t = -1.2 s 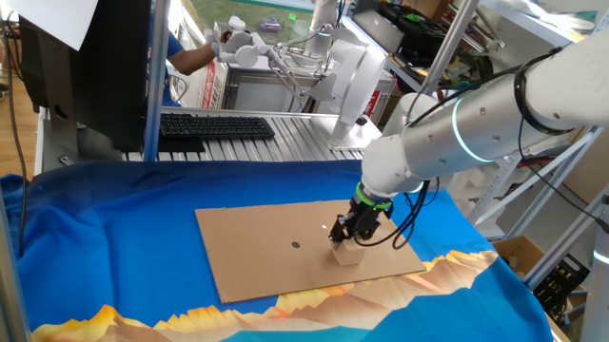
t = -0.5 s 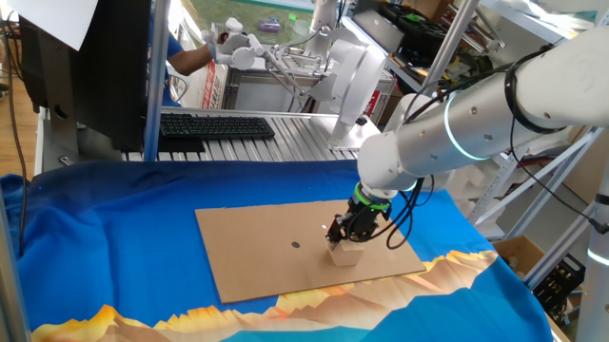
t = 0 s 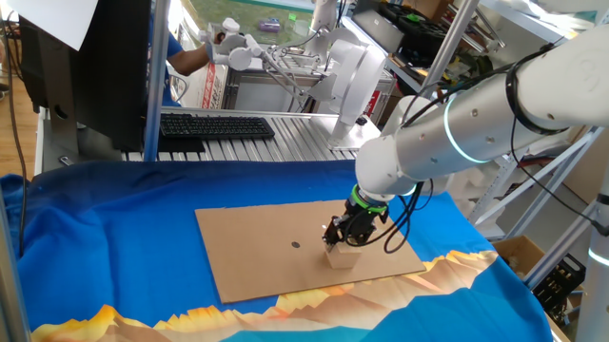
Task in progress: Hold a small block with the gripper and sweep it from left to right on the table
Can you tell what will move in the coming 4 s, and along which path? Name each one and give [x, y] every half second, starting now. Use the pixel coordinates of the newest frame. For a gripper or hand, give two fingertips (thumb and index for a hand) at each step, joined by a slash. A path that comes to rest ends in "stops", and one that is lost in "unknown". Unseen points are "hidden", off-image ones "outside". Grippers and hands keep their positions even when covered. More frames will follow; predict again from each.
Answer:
human hand on the right: [221, 36]/[228, 37] [221, 36]/[228, 37] [221, 36]/[228, 36] [221, 35]/[228, 36] [221, 35]/[228, 36] [223, 31]/[231, 32] [226, 26]/[235, 27] [230, 21]/[240, 22] [239, 16]/[248, 18]
gripper: [325, 245]/[344, 245] [325, 246]/[344, 245] [325, 246]/[344, 246] [323, 246]/[345, 248] [319, 242]/[352, 246] [322, 240]/[355, 244] [328, 238]/[361, 242] [340, 237]/[367, 240] [354, 236]/[382, 240]

